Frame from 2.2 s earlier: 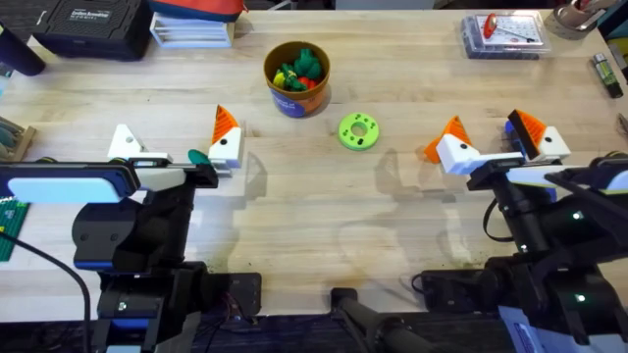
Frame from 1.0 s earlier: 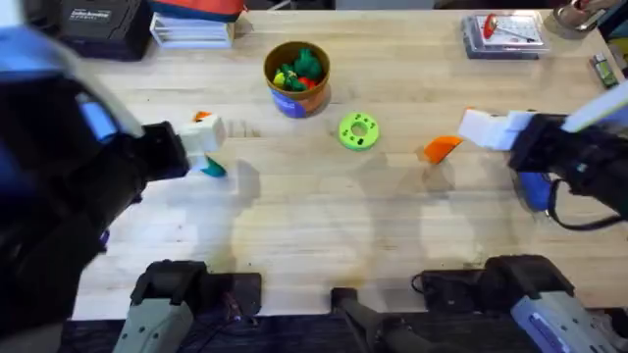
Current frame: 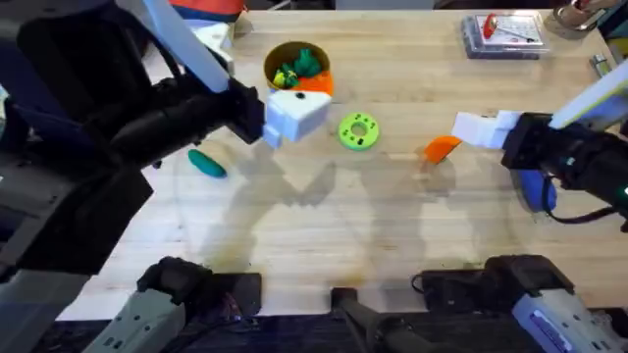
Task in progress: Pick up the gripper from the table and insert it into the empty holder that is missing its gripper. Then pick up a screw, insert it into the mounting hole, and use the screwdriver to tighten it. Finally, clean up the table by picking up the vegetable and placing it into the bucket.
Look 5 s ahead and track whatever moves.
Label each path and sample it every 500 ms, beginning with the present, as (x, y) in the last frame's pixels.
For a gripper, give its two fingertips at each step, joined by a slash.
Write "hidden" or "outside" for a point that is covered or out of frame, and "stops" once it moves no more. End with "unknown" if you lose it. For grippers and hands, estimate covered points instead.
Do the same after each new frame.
left gripper: (228, 24)/(331, 72) (236, 42)/(333, 100) (237, 65)/(330, 123) (234, 92)/(323, 144) (231, 120)/(315, 165) (232, 122)/(314, 163) (237, 125)/(317, 169) (260, 137)/(331, 198) (270, 144)/(336, 209) stops
right gripper: (459, 120)/(508, 118) (459, 120)/(508, 118) (459, 120)/(508, 118) (459, 120)/(508, 118) (459, 120)/(508, 118) (459, 120)/(508, 118) (459, 120)/(508, 118) (459, 120)/(508, 118) (455, 125)/(501, 120) (437, 144)/(471, 130) (429, 154)/(454, 139)

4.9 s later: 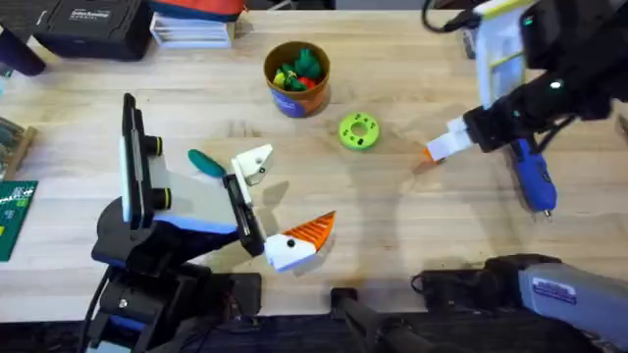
orange gripper finger piece: (442, 148) (440, 135) (439, 122) (402, 129) (341, 146) (330, 144) (326, 146) (307, 157) (289, 167) (286, 163) (276, 158)
right gripper: (428, 158)/(455, 141) (432, 138)/(451, 131) (436, 118)/(446, 121) (401, 124)/(408, 131) (342, 144)/(350, 152) (334, 141)/(342, 150) (332, 142)/(339, 152) (313, 153)/(321, 163) (295, 163)/(302, 174) (293, 159)/(300, 169) (281, 154)/(288, 165)

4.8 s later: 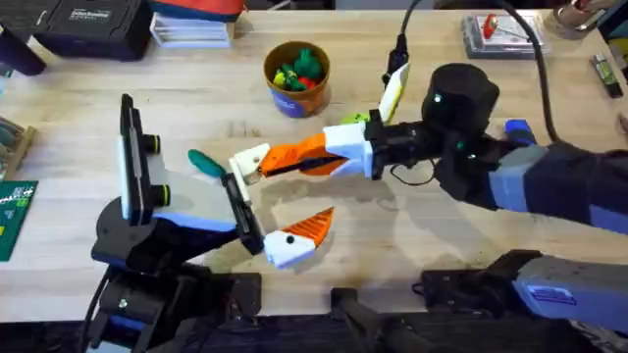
orange gripper finger piece: (282, 159) (267, 157) (263, 156) (258, 153) (260, 153) (269, 157) (274, 160) stops
left gripper: (269, 144)/(334, 207) (261, 139)/(330, 195) (258, 138)/(328, 191) (252, 136)/(324, 183) (261, 138)/(325, 185) (298, 148)/(330, 195) (303, 153)/(334, 204) stops
right gripper: (289, 155)/(295, 166) (269, 152)/(276, 164) (264, 148)/(272, 160) (257, 144)/(264, 156) (256, 143)/(265, 156) (261, 140)/(273, 157) (269, 133)/(286, 152) (287, 107)/(301, 134) (300, 86)/(315, 116) (312, 99)/(336, 118) (339, 133)/(365, 122)

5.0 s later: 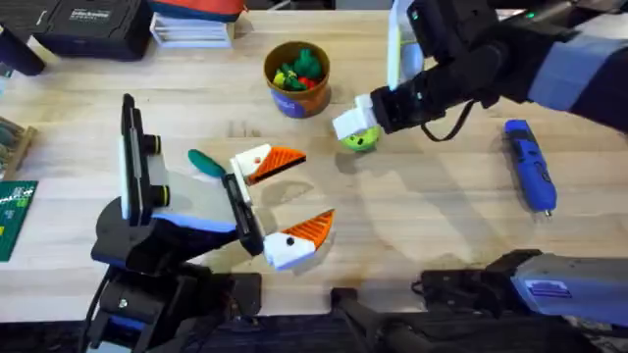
left gripper: (306, 156)/(335, 208) (306, 156)/(335, 208) (306, 156)/(335, 208) (306, 156)/(335, 208) (306, 156)/(335, 208) (306, 156)/(335, 208) (312, 163)/(337, 220) (313, 166)/(338, 224) stops
right gripper: (339, 133)/(365, 122) (339, 157)/(365, 132) (347, 153)/(365, 137) (353, 148)/(364, 138) (357, 144)/(363, 139) (352, 117)/(358, 112) (302, 146)/(308, 142) (283, 158)/(289, 154) (274, 162)/(280, 158) (265, 166)/(271, 162) (262, 169)/(268, 165)

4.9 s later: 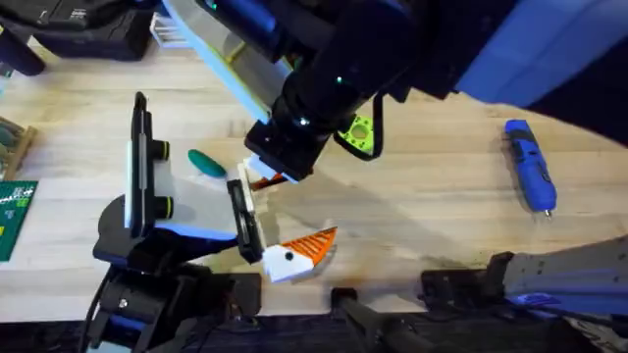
right gripper: (263, 170)/(269, 166) (260, 167)/(266, 163) (259, 170)/(265, 166) (259, 172)/(265, 168) (260, 170)/(266, 166) (259, 168)/(265, 165) (259, 162)/(265, 158) (259, 164)/(265, 160) (260, 167)/(265, 163) (260, 170)/(266, 166) (264, 168)/(275, 151)

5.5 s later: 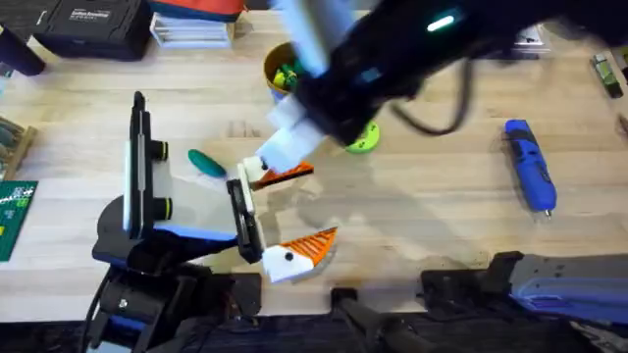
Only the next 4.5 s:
orange gripper finger piece: (283, 170) (283, 170) (294, 191) (296, 196) stops
small black screw: (264, 163) (264, 163) (271, 188) (273, 194) stops
left gripper: (314, 169)/(338, 227) (314, 169)/(338, 227) (323, 190)/(328, 204) (325, 195)/(326, 198) stops
right gripper: (269, 164)/(287, 132) (324, 192)/(356, 142) (338, 218)/(367, 167) (379, 181)/(410, 143) (428, 129)/(463, 108) (464, 104)/(502, 93) (479, 119)/(517, 108) (495, 133)/(532, 124) (496, 146)/(540, 138) (495, 150)/(542, 142)

